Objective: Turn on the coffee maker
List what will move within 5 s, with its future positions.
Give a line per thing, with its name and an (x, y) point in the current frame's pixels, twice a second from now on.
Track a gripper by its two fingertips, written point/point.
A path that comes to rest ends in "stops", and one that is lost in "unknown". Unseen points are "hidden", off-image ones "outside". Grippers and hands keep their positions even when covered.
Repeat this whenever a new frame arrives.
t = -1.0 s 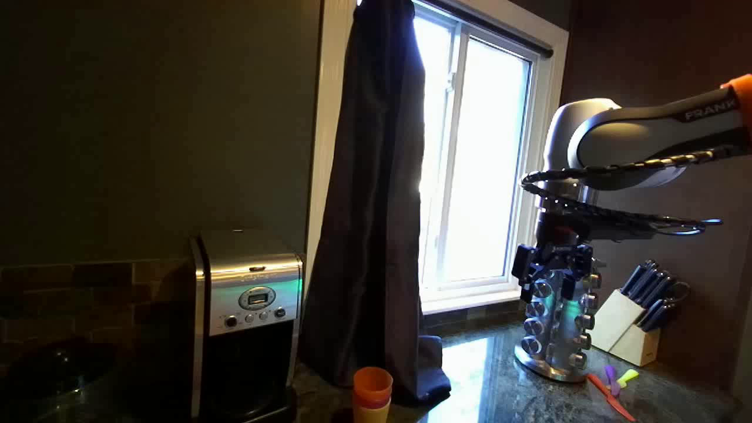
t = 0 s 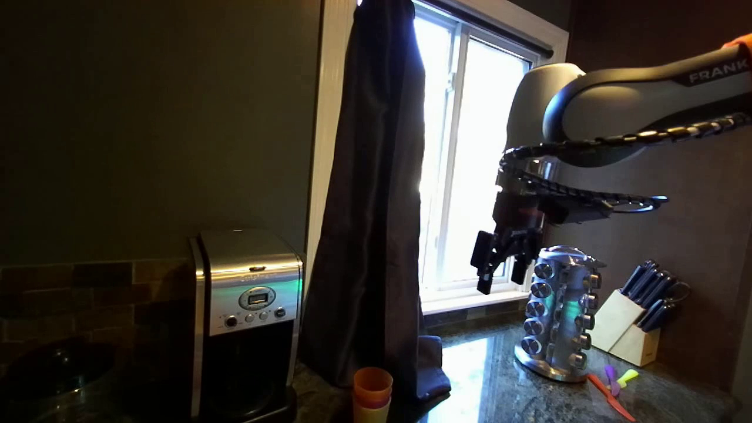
gripper: (518, 283)/(487, 293) (445, 276)/(411, 286) (368, 297)/(328, 310) (355, 299)/(316, 314) (344, 304)/(311, 316) (320, 310)/(310, 314) (296, 306)/(296, 306) (272, 302)/(271, 302) (263, 297)/(262, 297) stops

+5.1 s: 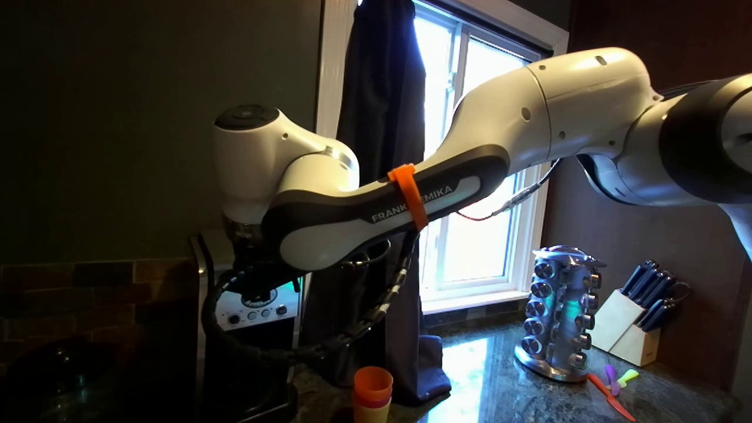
gripper: (266, 295)/(265, 295) (269, 297)/(269, 297) (263, 298)/(263, 299) (265, 296)/(265, 296) (266, 292)/(266, 292) (269, 288)/(269, 288) (268, 288)/(268, 288) (268, 289)/(267, 289) (264, 292)/(264, 292) (270, 295)/(257, 302) (318, 263)/(280, 276)

